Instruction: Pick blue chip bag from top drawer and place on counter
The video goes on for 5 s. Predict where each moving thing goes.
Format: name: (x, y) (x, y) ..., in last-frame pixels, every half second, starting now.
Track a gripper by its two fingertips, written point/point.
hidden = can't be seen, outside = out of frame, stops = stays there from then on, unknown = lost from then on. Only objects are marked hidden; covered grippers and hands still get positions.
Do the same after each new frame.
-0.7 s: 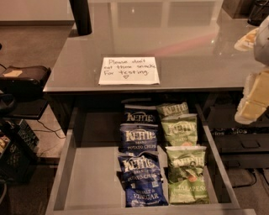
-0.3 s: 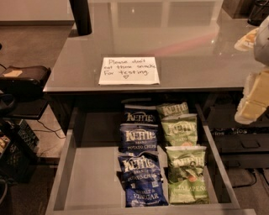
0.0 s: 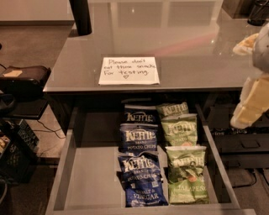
robot gripper: (236, 125)/(235, 51) (211, 142)/(214, 73) (192, 158)/(195, 93) (179, 169)/(181, 108) (176, 174)/(176, 113) (164, 181)/(163, 131) (156, 172)/(154, 147) (151, 165)/(150, 157) (149, 165)/(148, 157) (148, 167)/(147, 155) (149, 173)/(147, 146)

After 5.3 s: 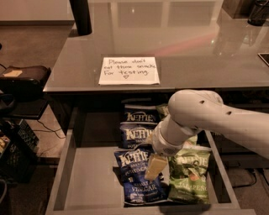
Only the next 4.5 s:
blue salt and vinegar chip bag: (140, 175) (140, 177) (140, 178) (140, 178) (140, 178) (140, 179) stops
robot gripper: (148, 178)/(148, 140) (146, 182)/(145, 143) (146, 189)/(146, 146) (148, 190)/(147, 147) (146, 191)/(146, 147) (146, 192)/(145, 148) (146, 194)/(143, 149) (145, 195)/(143, 151) (145, 194)/(143, 154) (145, 192)/(142, 161)

